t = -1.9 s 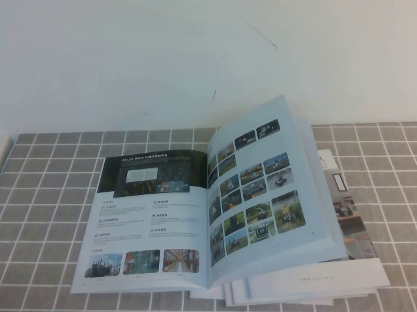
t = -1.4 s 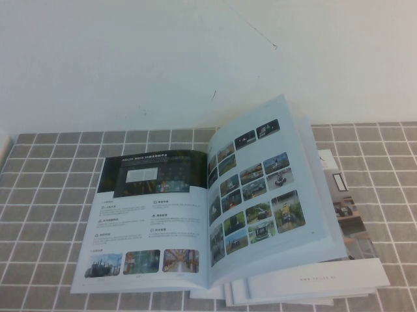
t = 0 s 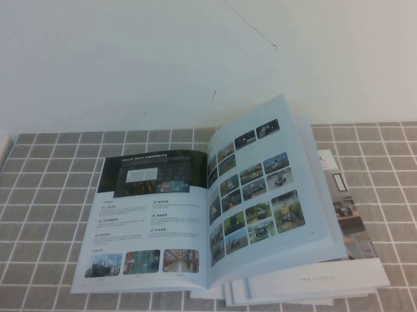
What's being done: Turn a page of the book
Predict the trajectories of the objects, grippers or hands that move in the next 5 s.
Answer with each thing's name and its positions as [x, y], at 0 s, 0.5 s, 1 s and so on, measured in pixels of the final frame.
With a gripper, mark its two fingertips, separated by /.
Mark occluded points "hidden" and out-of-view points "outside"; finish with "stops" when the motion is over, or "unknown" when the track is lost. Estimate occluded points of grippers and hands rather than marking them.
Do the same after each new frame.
robot's left gripper: outside outside outside outside outside outside [116, 167]/[116, 167] [131, 201]/[131, 201] [133, 219]/[133, 219] stops
robot's right gripper: outside outside outside outside outside outside [410, 178]/[410, 178] [324, 149]/[335, 148] [295, 148]/[307, 149] [285, 155]/[294, 159] [255, 160]/[264, 163]

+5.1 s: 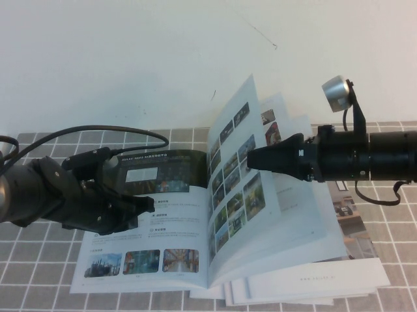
open illustrated book: [211, 204] [210, 204] [209, 204] [208, 204] [208, 205] [209, 207] [209, 212] [209, 217] [209, 212] [211, 207] [211, 206]
robot's left gripper: [135, 220]/[135, 220] [136, 221]/[136, 221] [137, 220]/[137, 220] [133, 184]/[133, 184] [146, 136]/[146, 136] [205, 164]/[205, 164] [190, 223]/[190, 223] [188, 228]/[188, 228] [185, 188]/[185, 188] [112, 130]/[112, 130] [14, 218]/[14, 218]
robot's right gripper: [248, 160]/[257, 163] [220, 158]/[228, 157] [192, 176]/[203, 174] [198, 172]/[208, 172] [216, 184]/[223, 183] [222, 189]/[229, 187] [251, 215]/[259, 211] [272, 237]/[277, 234] [282, 192]/[282, 192] [368, 122]/[369, 122] outside

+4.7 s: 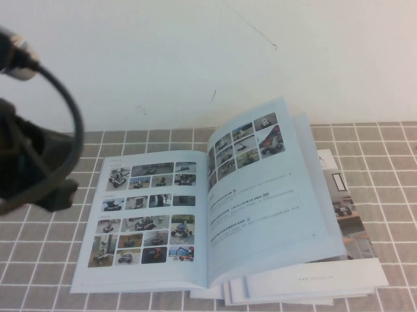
robot's left gripper: [75, 145]/[75, 145] [11, 267]/[11, 267] [7, 302]/[7, 302] [19, 305]/[19, 305] outside outside outside outside outside stops

